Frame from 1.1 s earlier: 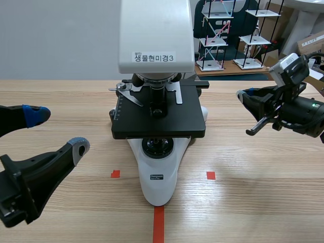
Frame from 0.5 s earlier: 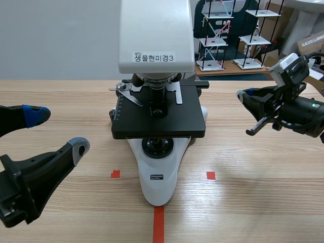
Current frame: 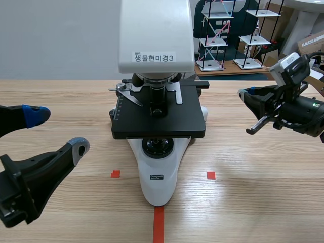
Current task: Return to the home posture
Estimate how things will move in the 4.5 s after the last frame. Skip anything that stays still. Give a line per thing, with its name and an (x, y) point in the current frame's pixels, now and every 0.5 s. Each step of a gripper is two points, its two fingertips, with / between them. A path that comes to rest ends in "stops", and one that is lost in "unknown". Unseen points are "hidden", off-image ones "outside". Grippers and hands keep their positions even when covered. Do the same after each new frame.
right gripper: (242, 91)/(239, 92) (242, 89)/(239, 90) (271, 107)/(243, 125) (280, 124)/(236, 160) (279, 131)/(236, 165) (280, 130)/(236, 164) stops

